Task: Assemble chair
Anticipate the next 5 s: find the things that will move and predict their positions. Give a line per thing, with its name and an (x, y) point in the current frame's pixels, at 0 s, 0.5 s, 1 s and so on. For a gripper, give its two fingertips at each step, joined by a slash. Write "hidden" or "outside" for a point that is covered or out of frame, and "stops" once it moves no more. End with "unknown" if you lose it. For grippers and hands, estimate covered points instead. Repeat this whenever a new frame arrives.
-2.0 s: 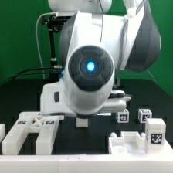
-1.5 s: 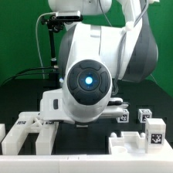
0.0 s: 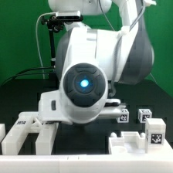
white chair leg: hidden (86, 95) (95, 96) (110, 95) (120, 108) (120, 117) (121, 125) (121, 130) (121, 132) (120, 134) (118, 136)
gripper: (73, 118)/(83, 118) (79, 97)/(91, 96) (94, 94)/(108, 94) (100, 86)/(114, 85) (115, 94)/(130, 93) (111, 98)/(127, 98) (112, 113)/(127, 113) (114, 112)/(129, 112) (114, 119)/(129, 119) (111, 119)/(130, 119) (104, 119)/(137, 119)

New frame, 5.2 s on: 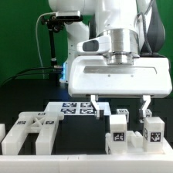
gripper: (104, 119)/(137, 119) (97, 120)/(133, 119) (97, 125)/(133, 124) (104, 127)/(127, 127) (109, 125)/(124, 128) (113, 122)/(120, 127) (114, 121)/(119, 128) (110, 120)/(135, 129) (101, 124)/(133, 128) (100, 124)/(133, 127) (104, 122)/(131, 129)

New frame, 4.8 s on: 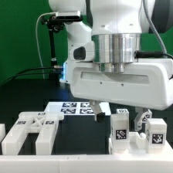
gripper: (103, 123)/(132, 129) (106, 123)/(129, 129) (109, 123)/(126, 128) (117, 122)/(119, 129) (116, 120)/(123, 130) (108, 122)/(133, 130) (103, 122)/(138, 124) (103, 123)/(136, 123) (105, 123)/(130, 123) (111, 123)/(126, 125) (113, 123)/(121, 127)

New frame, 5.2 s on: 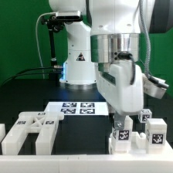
gripper: (114, 123)/(118, 128) (110, 121)/(129, 129) (108, 122)/(139, 128) (105, 125)/(134, 127) (112, 125)/(125, 128) (114, 125)/(116, 130) (111, 121)/(125, 130) (105, 124)/(136, 129) (109, 129)/(130, 131) (112, 128)/(123, 132) (119, 128)/(120, 133)

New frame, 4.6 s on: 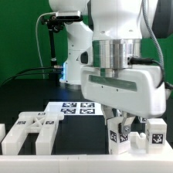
gripper: (113, 128)/(122, 132) (119, 128)/(120, 133) (110, 128)/(132, 135) (107, 129)/(136, 135) (111, 132)/(130, 134) (116, 130)/(125, 134) (123, 130)/(121, 135) (124, 129)/(121, 138) (115, 130)/(133, 139) (107, 132)/(138, 137) (116, 133)/(128, 136)

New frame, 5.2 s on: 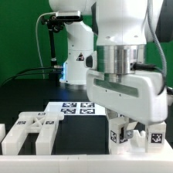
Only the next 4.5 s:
gripper: (116, 132)/(124, 136) (121, 132)/(122, 138) (121, 128)/(121, 140) (118, 109)/(121, 117) (115, 109)/(130, 114) (111, 112)/(137, 116) (93, 111)/(126, 112) (88, 117)/(120, 118) (94, 146)/(125, 148) (100, 151)/(124, 152)

